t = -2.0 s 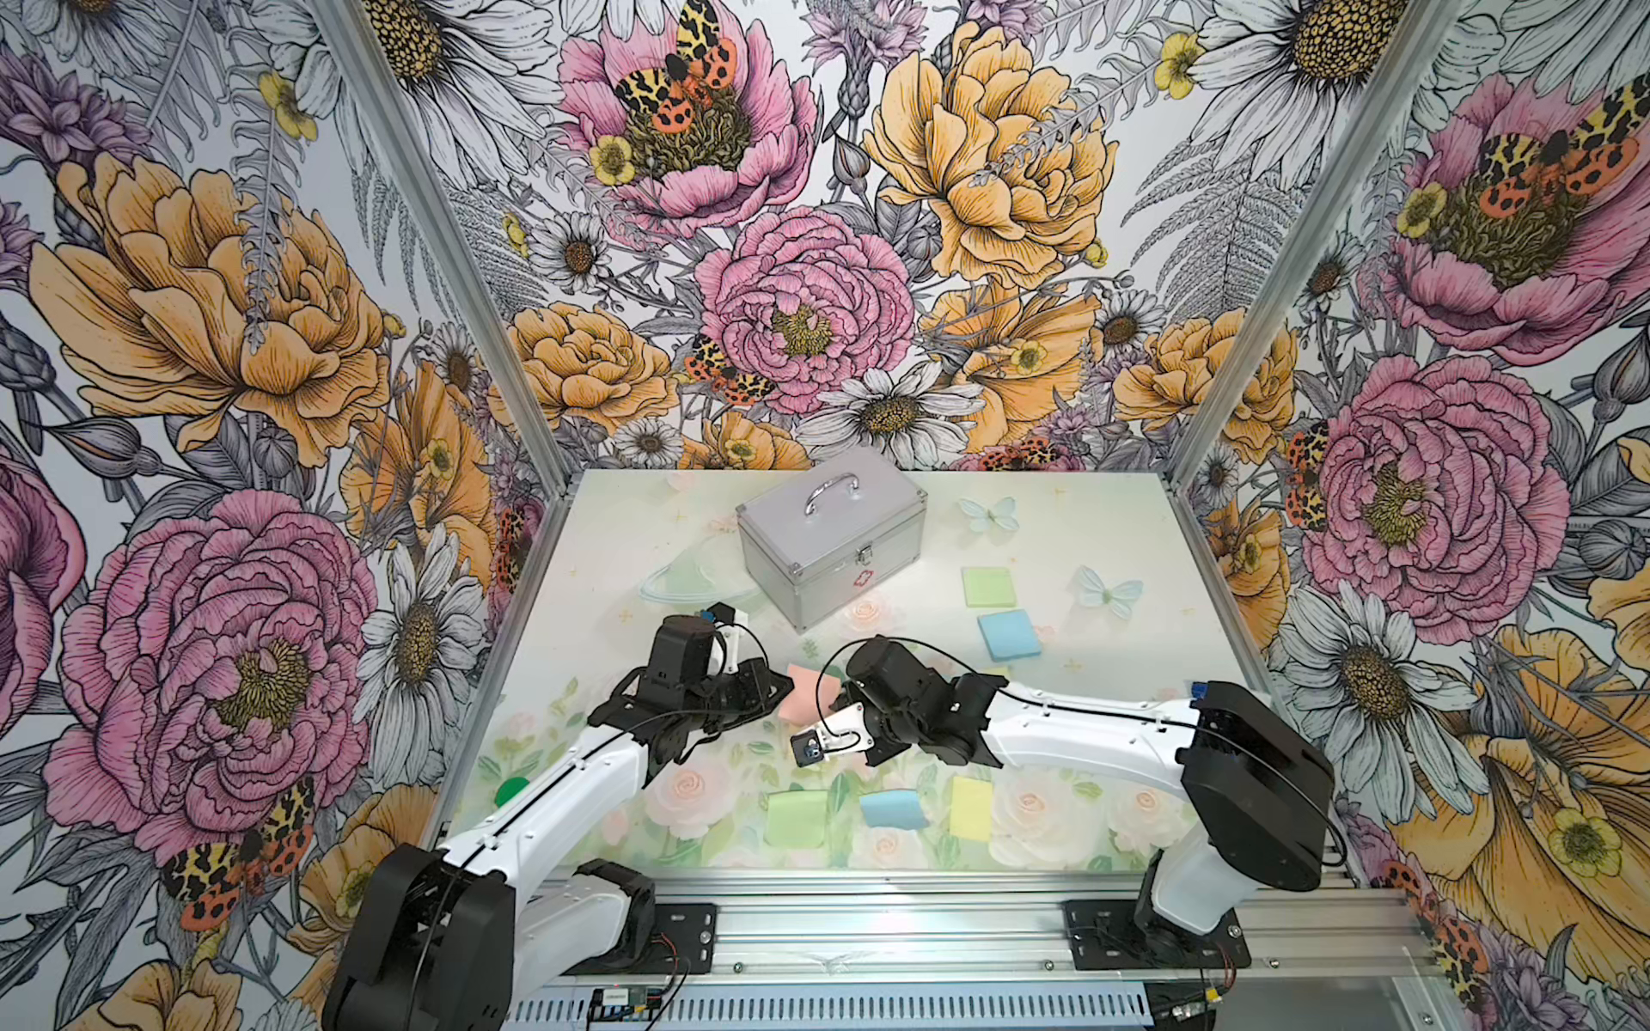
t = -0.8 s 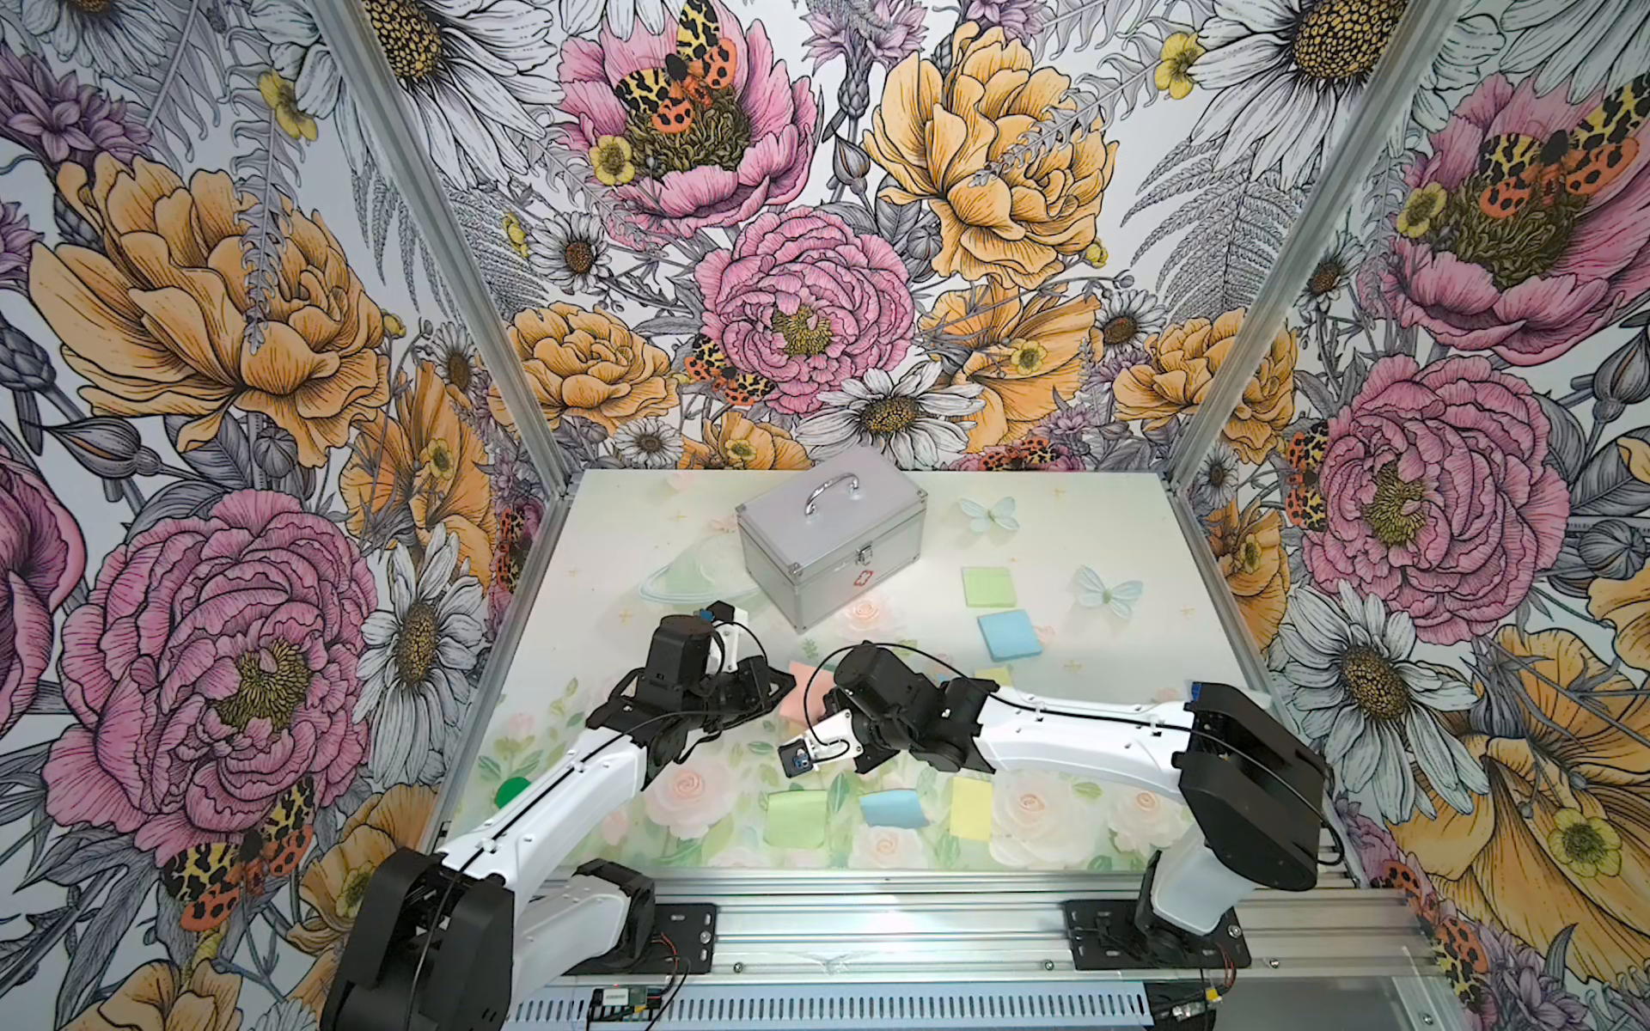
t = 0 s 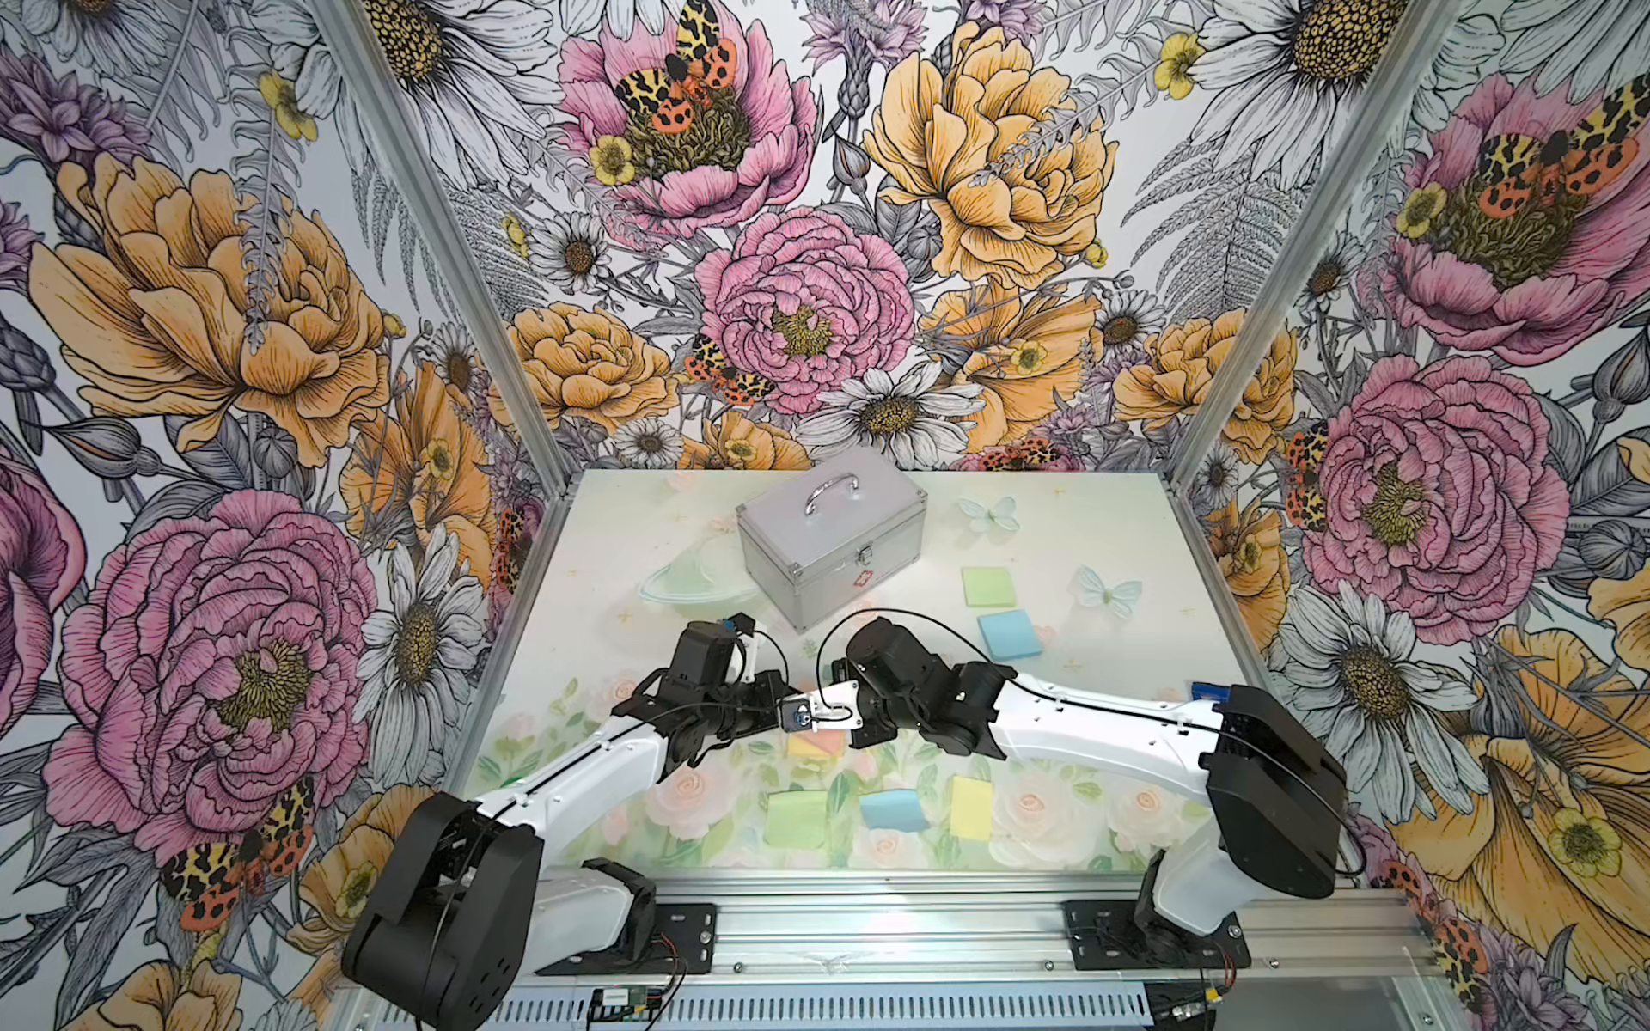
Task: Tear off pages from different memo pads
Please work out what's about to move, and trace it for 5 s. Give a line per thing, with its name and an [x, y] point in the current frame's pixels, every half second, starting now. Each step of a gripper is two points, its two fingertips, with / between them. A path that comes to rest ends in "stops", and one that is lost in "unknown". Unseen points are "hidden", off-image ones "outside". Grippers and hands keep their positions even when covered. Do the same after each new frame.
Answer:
pink memo pad: [817, 719] [825, 722] [821, 674] [831, 676] [853, 700] [869, 722] [874, 723] [873, 718] [842, 704] [776, 673] [758, 683]
pink memo page: [817, 719] [825, 722] [821, 674] [831, 676] [855, 698] [871, 717] [879, 714] [889, 686] [907, 631] hidden hidden
left gripper: [799, 691]/[797, 706] [807, 691]/[802, 717] [795, 690]/[785, 723] [806, 676]/[803, 710] [823, 682]/[834, 713] [851, 708]/[865, 726] [872, 725]/[876, 733] [870, 715]/[870, 723] [843, 693]/[843, 700] [775, 665]/[775, 673] [760, 675]/[760, 683]
right gripper: [843, 719]/[848, 727] [848, 729]/[853, 737] [846, 684]/[851, 691] [860, 682]/[865, 689] [888, 692]/[893, 700] [906, 701]/[911, 709] [909, 694]/[914, 702] [921, 679]/[926, 686] [945, 677]/[950, 685] [927, 731]/[933, 739] [923, 755]/[933, 766]

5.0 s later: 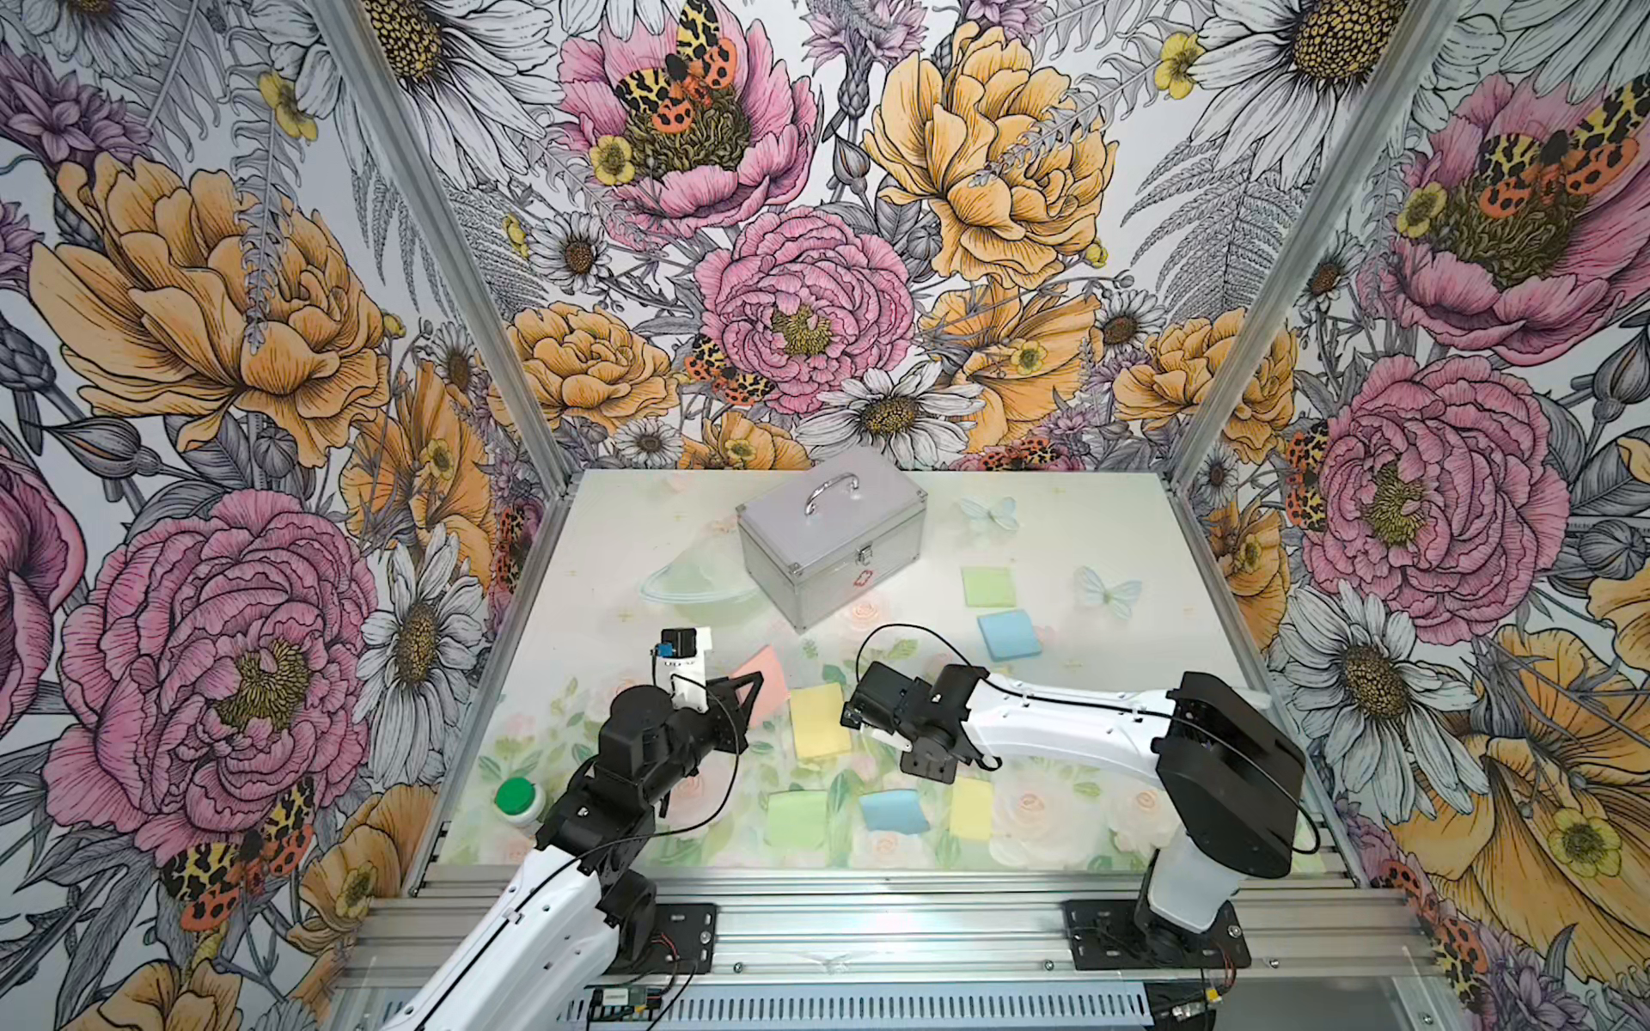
pink memo pad: [758, 683] [888, 649] [949, 642] stops
left gripper: [760, 675]/[760, 683] [894, 633]/[894, 641] [960, 621]/[957, 631] [931, 621]/[920, 662] [910, 711]/[895, 742] [915, 693]/[900, 724] [864, 701]/[846, 735] [829, 708]/[818, 743] [780, 705]/[778, 738] [774, 699]/[776, 729] [780, 689]/[783, 720]
right gripper: [923, 755]/[933, 766] [983, 645]/[998, 679] [1027, 650]/[1038, 696] [1003, 657]/[1016, 704] [1006, 660]/[1018, 709] [1008, 668]/[1023, 719] [969, 678]/[987, 727] [937, 671]/[957, 718] [889, 661]/[904, 702] [848, 665]/[848, 696] [838, 659]/[835, 687]

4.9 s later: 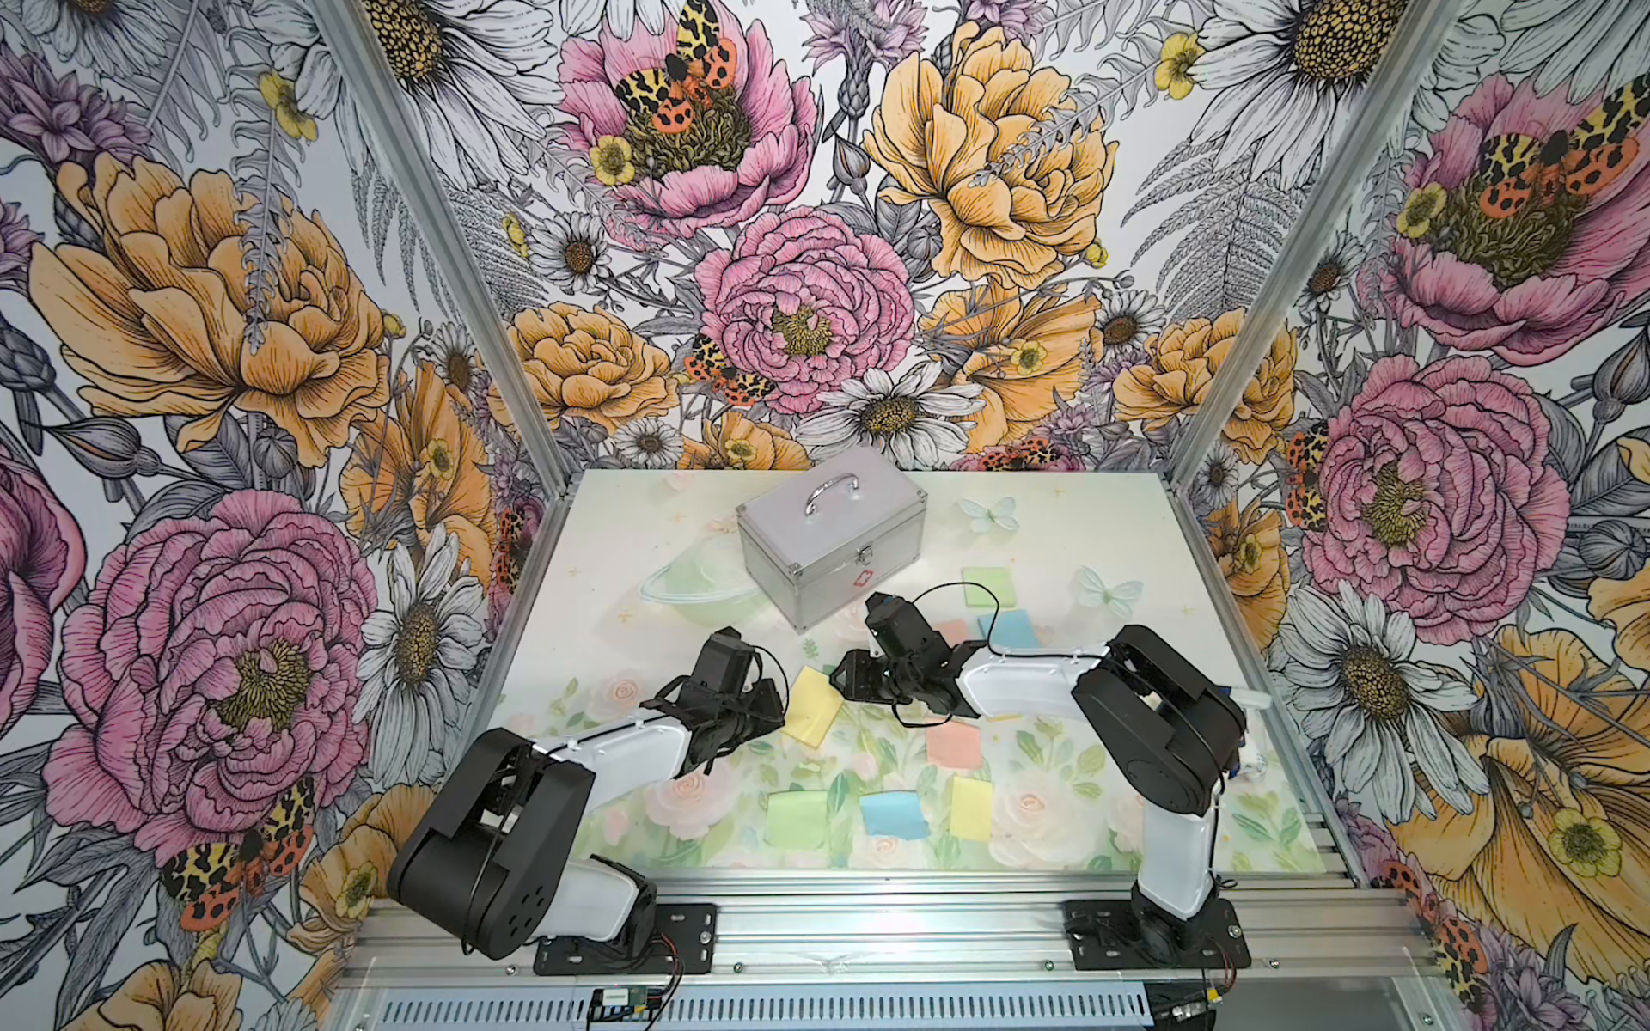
yellow memo pad: [815, 706] [817, 694] [820, 682] [822, 673] [817, 675] [812, 677] [799, 683] [784, 679] [792, 674] [801, 681] [818, 673]
yellow memo page: [815, 706] [817, 694] [820, 682] [822, 673] [817, 675] [812, 677] [799, 683] [784, 679] [792, 674] [801, 681] [818, 673]
left gripper: [779, 691]/[781, 722] [784, 684]/[788, 715] [790, 678]/[796, 709] [794, 673]/[802, 704] [795, 675]/[803, 706] [796, 677]/[804, 708] [777, 685]/[786, 712] [766, 680]/[779, 704] [774, 659]/[775, 687] [785, 665]/[782, 688] [808, 654]/[805, 669]
right gripper: [838, 660]/[835, 688] [838, 656]/[834, 681] [838, 652]/[833, 673] [838, 650]/[833, 668] [830, 657]/[826, 673] [822, 664]/[819, 678] [816, 666]/[813, 677] [813, 667]/[810, 677] [810, 668]/[808, 678] [806, 669]/[805, 681] [819, 654]/[825, 671]

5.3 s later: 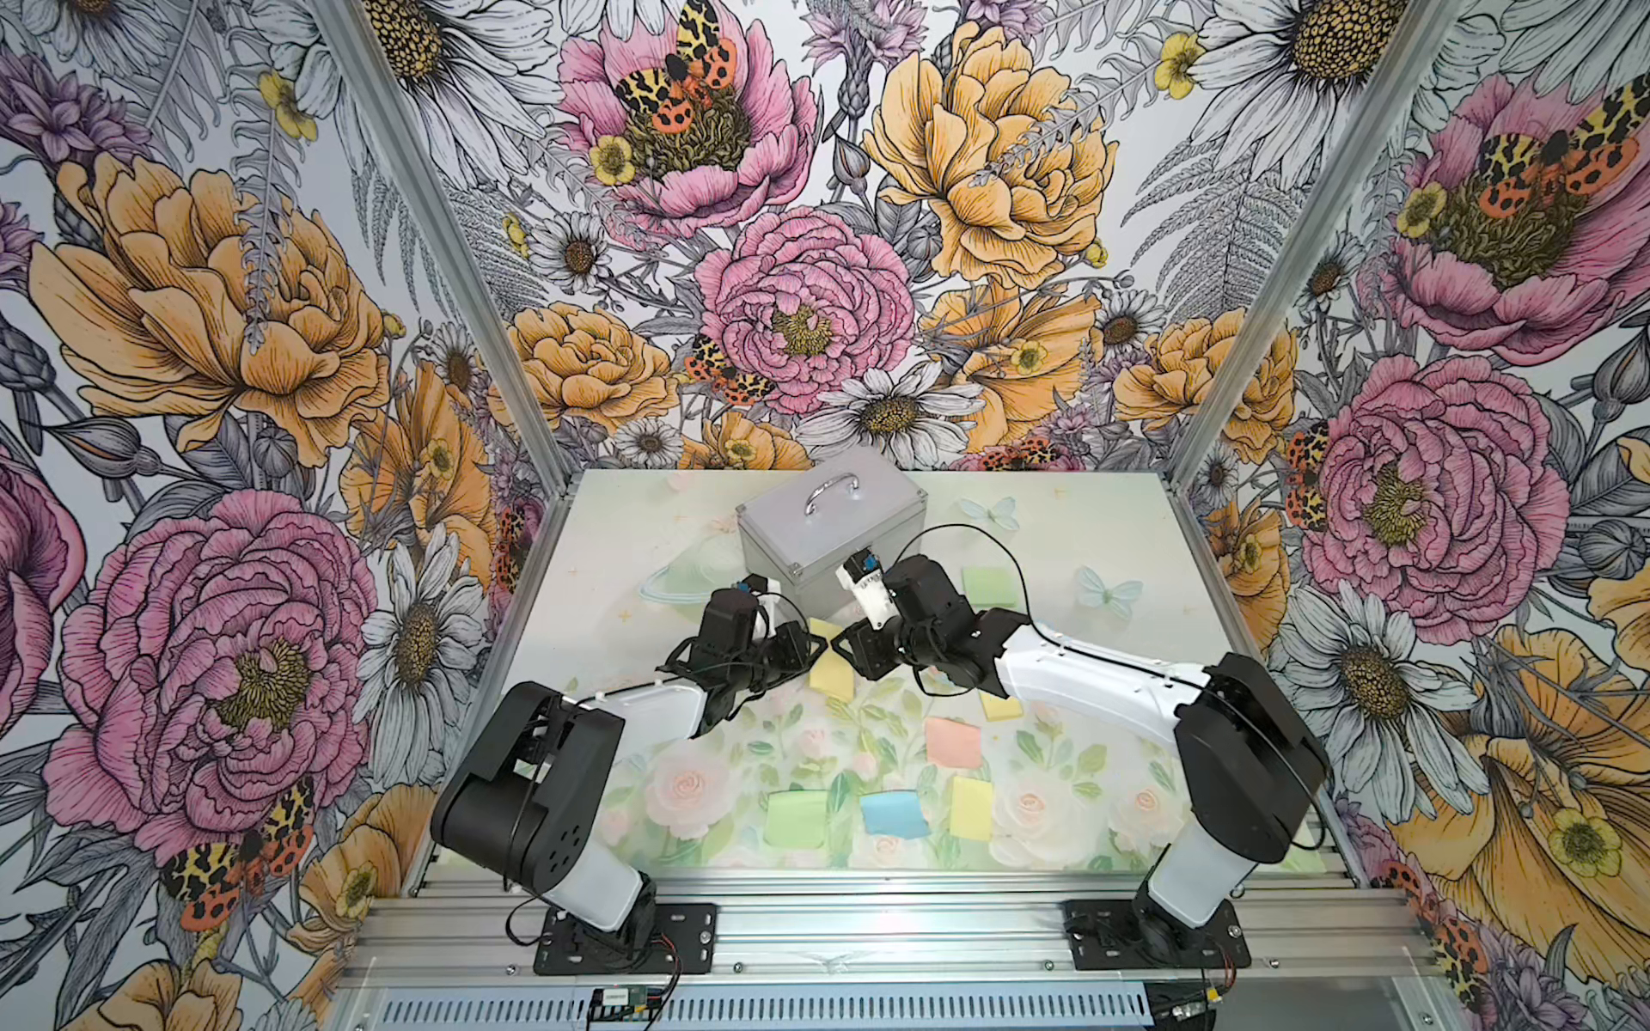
right gripper: [833, 639]/[843, 660] [848, 675]/[864, 704] [845, 693]/[856, 724] [843, 692]/[853, 723] [840, 681]/[850, 715] [834, 666]/[846, 699] [832, 655]/[842, 683] [831, 655]/[839, 676] [830, 655]/[836, 669] [830, 657]/[835, 665] [834, 678]/[839, 686]

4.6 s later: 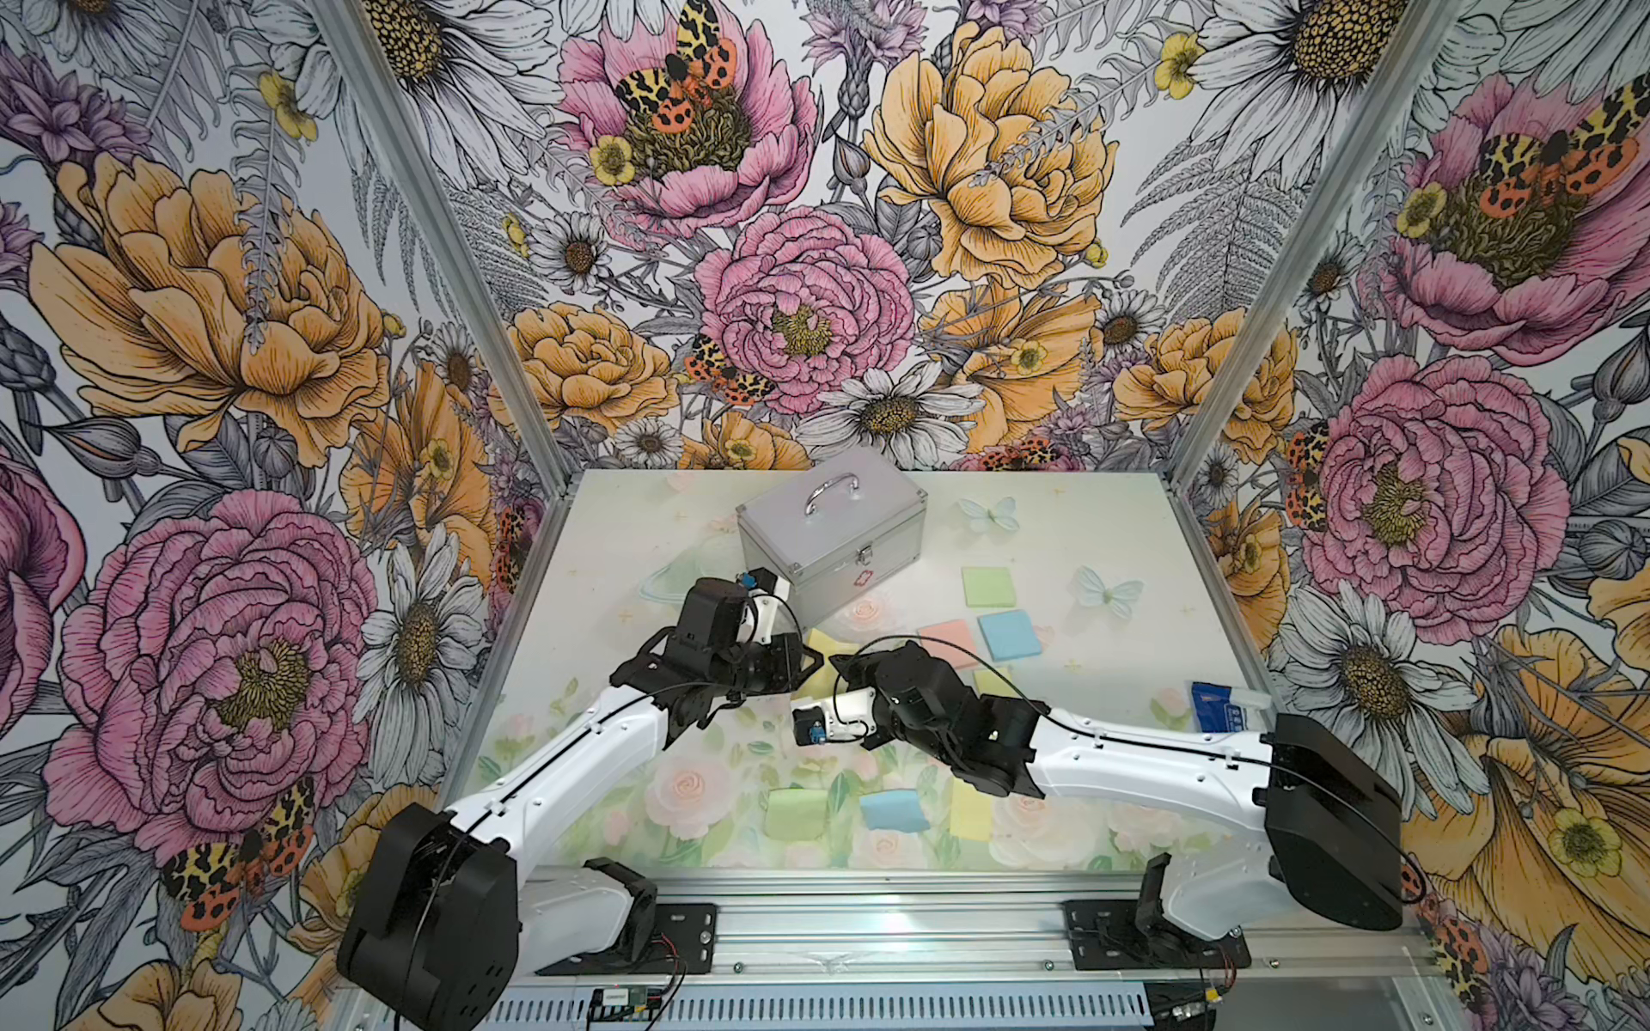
yellow memo pad: [822, 668] [822, 700] [828, 714] [841, 691] [843, 668] [843, 653] [844, 641] [812, 636] [726, 623] [681, 616] [671, 626]
yellow memo page: [822, 668] [822, 700] [828, 714] [841, 691] [843, 668] [843, 653] [846, 639] [851, 631] hidden hidden hidden
left gripper: [822, 655]/[822, 662] [819, 650]/[812, 672] [818, 661]/[804, 695] [824, 685]/[805, 727] [838, 670]/[817, 717] [841, 660]/[822, 702] [839, 653]/[827, 680] [802, 647]/[799, 658] [721, 636]/[718, 646] [676, 631]/[674, 642] [668, 641]/[666, 651]
right gripper: [830, 657]/[835, 665] [835, 684]/[840, 691] [845, 698]/[850, 705] [859, 686]/[864, 693] [861, 668]/[866, 675] [861, 660]/[866, 667] [865, 647]/[870, 655] [884, 623]/[889, 631] [861, 639]/[866, 647] [793, 697]/[798, 705] [758, 727]/[763, 735]

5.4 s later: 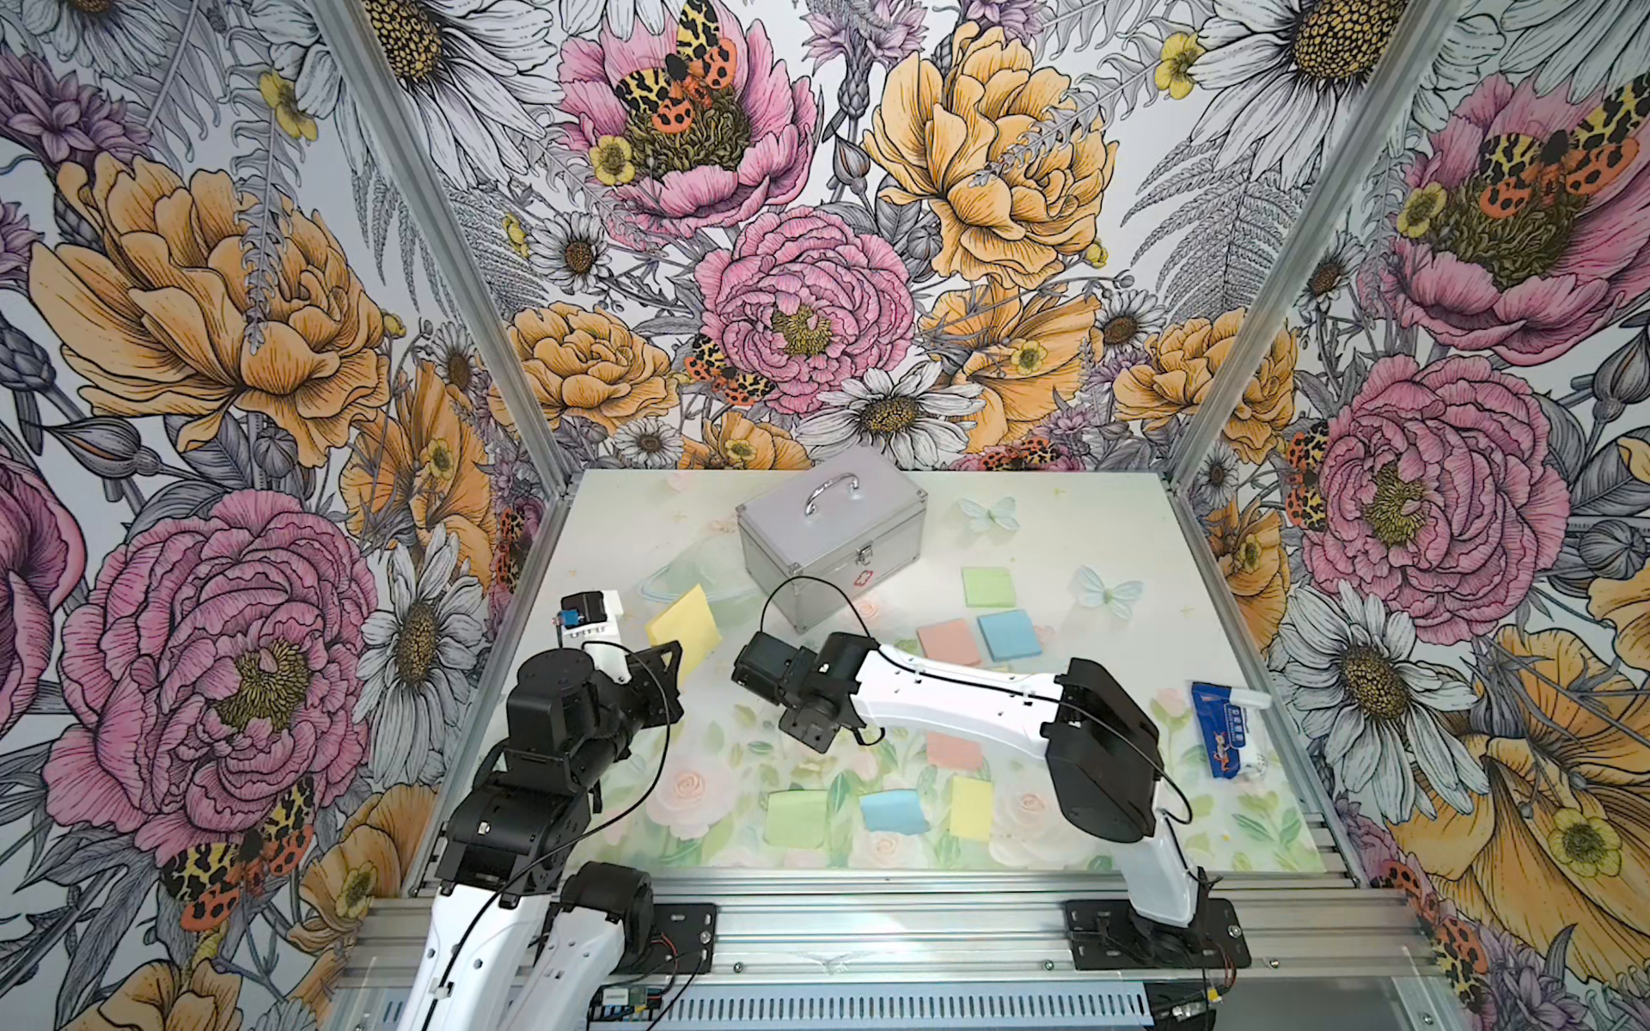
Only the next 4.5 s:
yellow memo pad: [683, 629] [806, 627] [874, 615] [871, 605] stops
left gripper: [678, 644]/[678, 655] [797, 634]/[797, 644] [866, 616]/[864, 627] [865, 607]/[865, 617] [787, 593]/[799, 620] [694, 585]/[721, 628] [649, 604]/[680, 645] [666, 594]/[690, 639] stops
right gripper: [786, 722]/[792, 729] [932, 648]/[947, 684] [979, 634]/[997, 680] [984, 635]/[1000, 681] [991, 623]/[1003, 672] [1013, 608]/[1017, 658] [1078, 601]/[1069, 644] [1087, 608]/[1075, 652] [1074, 599]/[1064, 647] [1075, 595]/[1065, 644]

